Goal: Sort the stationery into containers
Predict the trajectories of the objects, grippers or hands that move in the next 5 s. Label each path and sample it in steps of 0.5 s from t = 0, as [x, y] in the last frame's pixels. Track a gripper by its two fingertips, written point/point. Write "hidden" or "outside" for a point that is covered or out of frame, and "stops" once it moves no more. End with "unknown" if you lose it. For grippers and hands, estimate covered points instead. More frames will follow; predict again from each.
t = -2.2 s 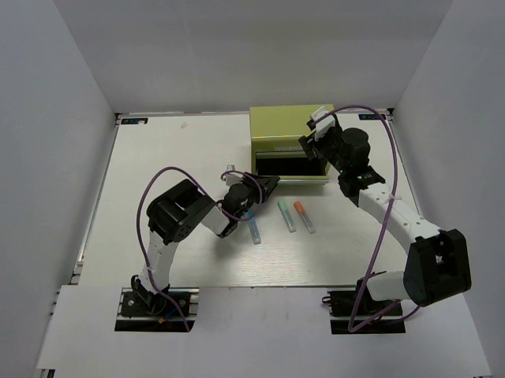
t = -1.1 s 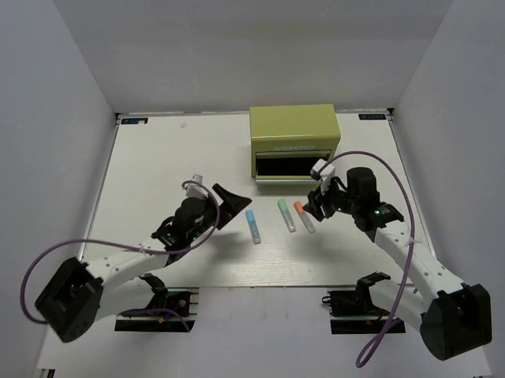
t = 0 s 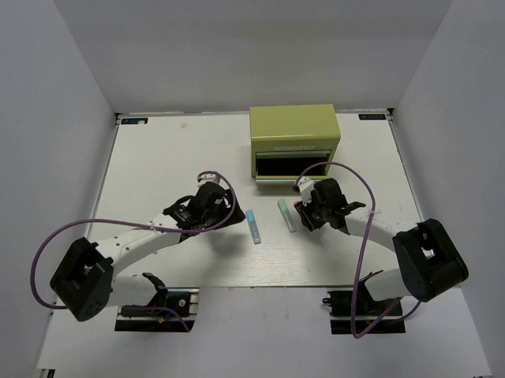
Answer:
orange-capped highlighter: [305, 217] [299, 199] [292, 173] hidden [294, 174] stops
blue-capped highlighter: [253, 227] [253, 227] [253, 227] [253, 227] [253, 227] [250, 230] [253, 220] [280, 176] hidden hidden [307, 164]
robot's left gripper: [224, 221]/[244, 216] [233, 216]/[252, 213] [238, 219]/[257, 218] [239, 227]/[259, 225] [241, 225]/[259, 224] [247, 224]/[253, 223] [252, 215]/[258, 215] [285, 162]/[290, 167] [293, 146]/[297, 151] [291, 144]/[306, 160] [240, 138]/[268, 148]
robot's right gripper: [303, 223]/[309, 217] [301, 202]/[304, 198] [297, 176]/[299, 170] [297, 168]/[299, 158] [302, 164]/[307, 152] [303, 180]/[310, 169] [303, 199]/[313, 183] [315, 196]/[315, 196] [320, 197]/[320, 197] [314, 208]/[322, 198] [301, 223]/[308, 212]

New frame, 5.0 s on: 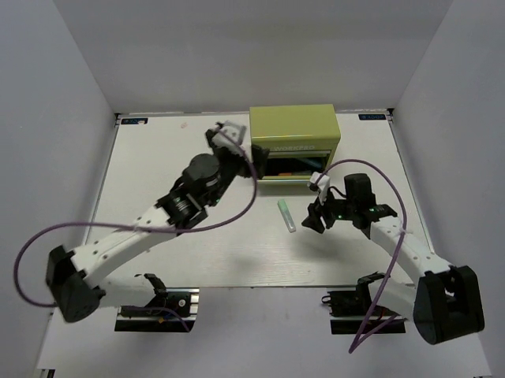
green-capped highlighter: [286, 216] hidden hidden [286, 221] [286, 221] hidden [288, 227] hidden hidden hidden hidden
robot's left gripper: [239, 138]/[268, 148] [200, 205]/[224, 202] [200, 218]/[223, 212] [205, 218]/[228, 213] [206, 218]/[229, 213] [205, 219]/[228, 214] stops
robot's right gripper: [301, 223]/[308, 212] [282, 221]/[292, 208] [282, 218]/[288, 211] [283, 220]/[284, 217] [277, 220]/[285, 205] [279, 230]/[286, 216] [281, 226]/[283, 221] [279, 175]/[281, 169] [286, 166]/[288, 157] [288, 166]/[288, 166] [286, 192]/[286, 192]

